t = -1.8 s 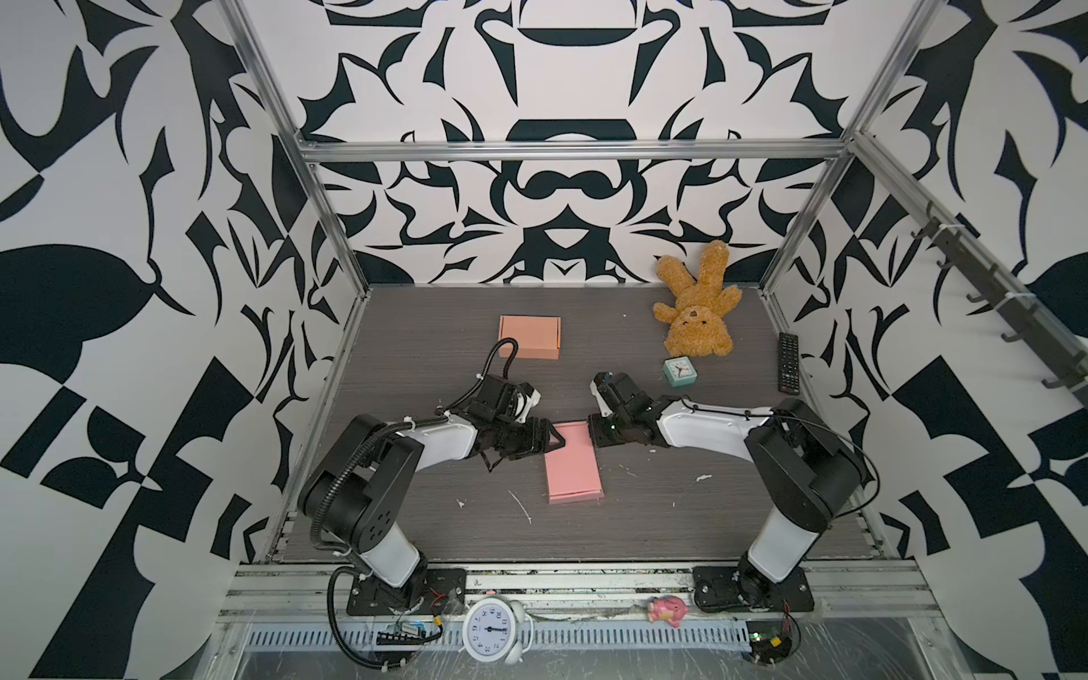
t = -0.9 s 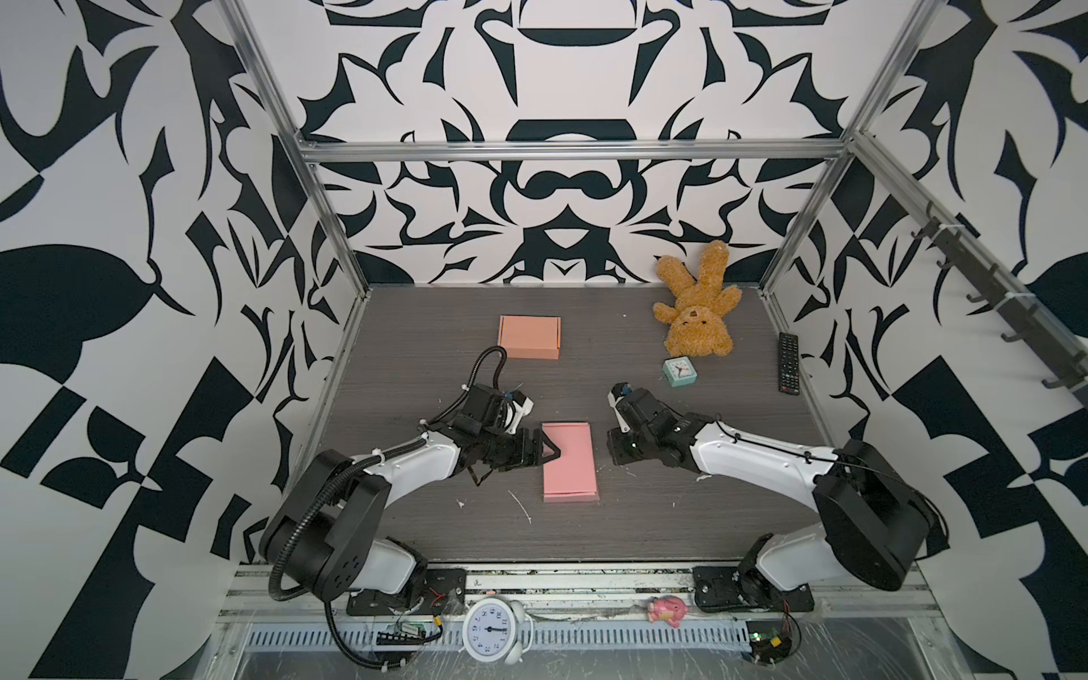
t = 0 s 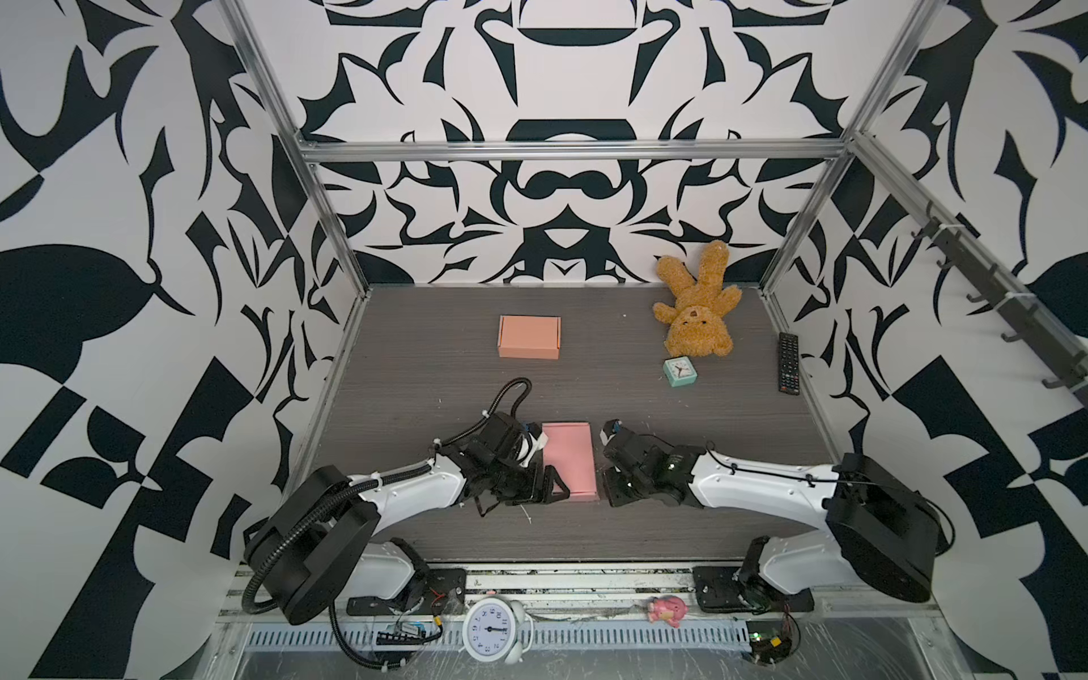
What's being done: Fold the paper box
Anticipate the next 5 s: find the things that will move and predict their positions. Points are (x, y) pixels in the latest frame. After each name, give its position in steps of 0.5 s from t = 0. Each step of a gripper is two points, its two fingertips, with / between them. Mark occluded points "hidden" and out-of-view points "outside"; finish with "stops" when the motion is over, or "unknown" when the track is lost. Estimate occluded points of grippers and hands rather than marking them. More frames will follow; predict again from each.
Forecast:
robot's left gripper: (543, 497)/(569, 495) (546, 498)/(571, 496) (546, 499)/(571, 497) (544, 498)/(570, 496) (537, 485)/(564, 483) (542, 462)/(568, 459) (546, 460)/(571, 456) (532, 457)/(561, 454) (535, 488)/(562, 493) (555, 513)/(581, 522) (558, 499)/(586, 508)
robot's right gripper: (606, 485)/(614, 483) (599, 491)/(607, 489) (596, 493)/(603, 491) (595, 492)/(604, 490) (603, 480)/(611, 478) (597, 466)/(605, 465) (595, 465)/(603, 463) (601, 469)/(620, 465) (580, 431)/(606, 421) (562, 420)/(586, 411) (555, 424)/(577, 417)

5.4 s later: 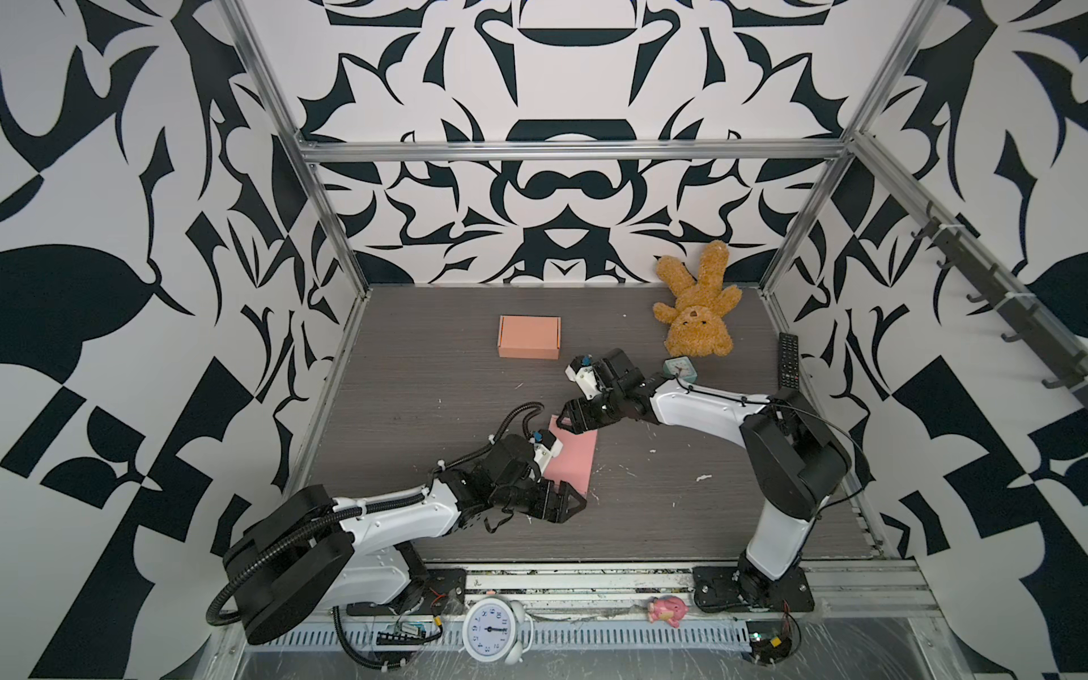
pink paper box: (569, 456) (568, 451) (576, 444) (586, 434) (598, 424) (602, 411) (605, 399) stops
robot's left gripper: (556, 495)/(584, 503) (541, 482)/(570, 486) (537, 464)/(566, 467) (549, 443)/(579, 445) (564, 423)/(592, 424) (573, 405)/(600, 405) (572, 397)/(598, 396) (564, 401)/(595, 400) (555, 404)/(589, 404) (528, 414)/(561, 411) (511, 411)/(544, 407)
robot's right gripper: (557, 425)/(578, 419) (569, 434)/(589, 428) (581, 443)/(602, 439) (596, 437)/(617, 436) (609, 425)/(630, 426) (617, 405)/(638, 407) (614, 396)/(637, 399) (616, 393)/(645, 396) (627, 396)/(662, 397) (589, 451)/(623, 442) (575, 460)/(604, 454)

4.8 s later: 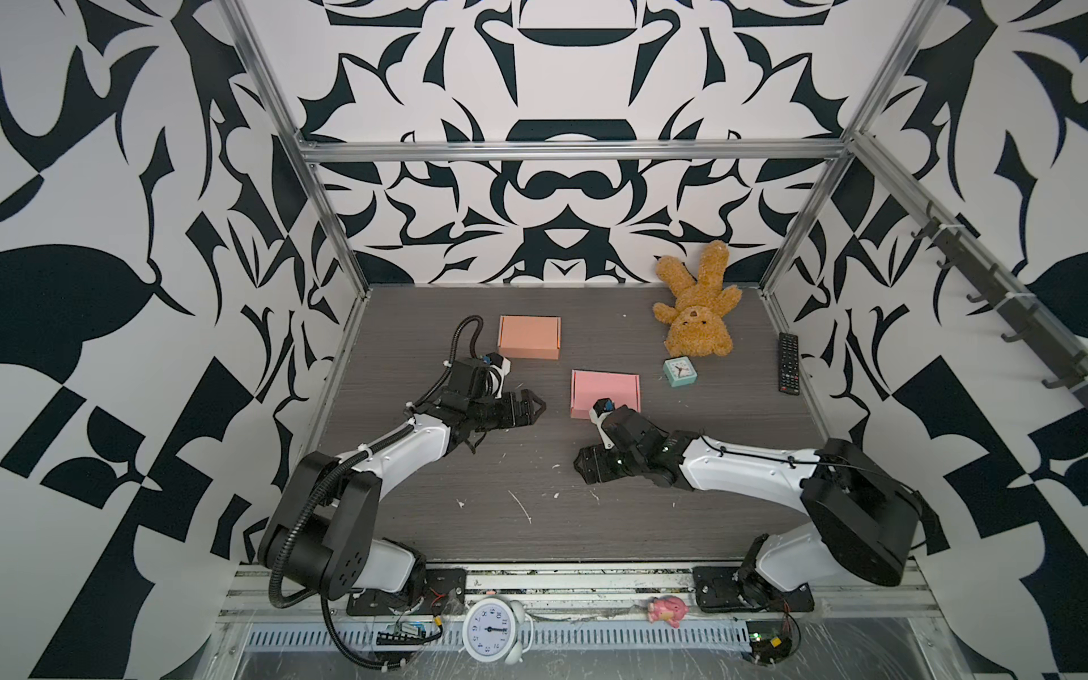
pink paper box: (605, 396) (605, 396) (605, 393) (600, 382) (597, 372) (597, 372) (597, 372) (604, 371) (613, 367) stops
robot's left gripper: (512, 412)/(545, 407) (508, 415)/(541, 411) (506, 414)/(539, 411) (504, 416)/(537, 412) (501, 416)/(535, 412) (495, 425)/(528, 417) (489, 432)/(516, 417) stops
robot's right gripper: (576, 464)/(606, 457) (573, 441)/(600, 435) (582, 421)/(608, 419) (580, 407)/(605, 407) (571, 398)/(596, 399) (552, 403)/(578, 399) (525, 387)/(551, 379) (535, 388)/(560, 376) (551, 382)/(576, 370) (570, 390)/(598, 380) (600, 399)/(628, 396)

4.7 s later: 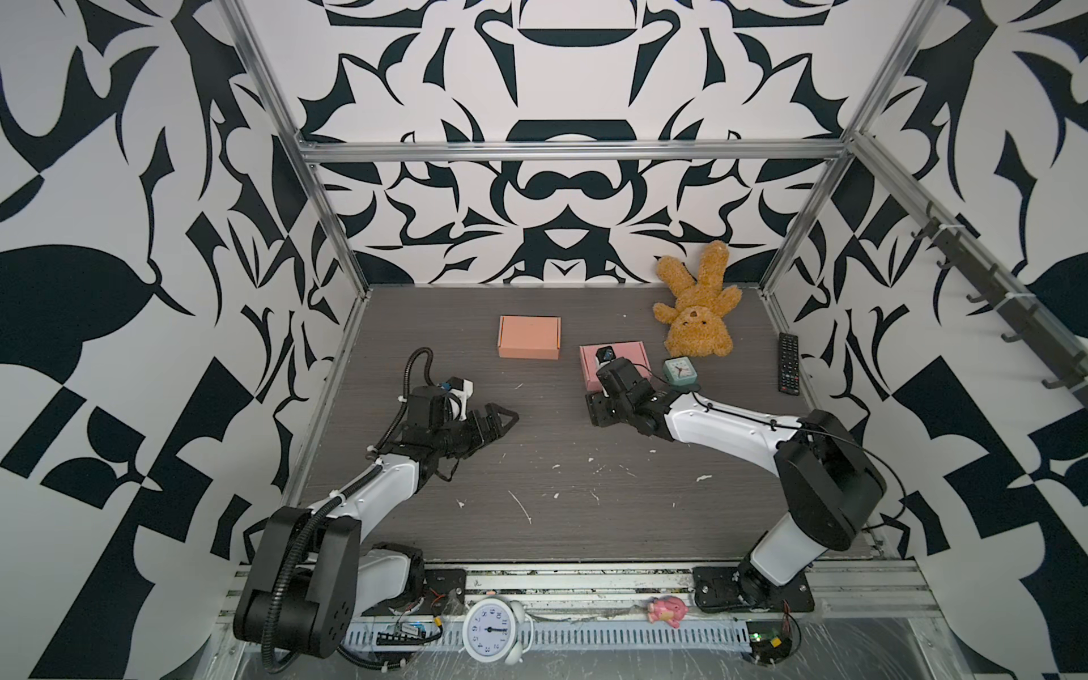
pink paper box: (615, 365) (614, 362) (613, 355) (611, 345) stops
robot's left gripper: (491, 432)/(517, 416) (491, 430)/(516, 415) (492, 431)/(517, 416) (492, 431)/(517, 416) (491, 432)/(517, 417) (491, 432)/(517, 417) (472, 423)/(504, 409) (431, 400)/(473, 387) (402, 385)/(449, 378) (406, 400)/(452, 398) (408, 392)/(453, 391)
robot's right gripper: (589, 403)/(617, 395) (603, 399)/(630, 397) (594, 375)/(621, 377) (591, 364)/(618, 367) (594, 361)/(621, 364) (594, 357)/(621, 360) (594, 370)/(630, 370) (621, 374)/(662, 369) (685, 377)/(733, 381) (717, 402)/(766, 410) (717, 403)/(764, 413)

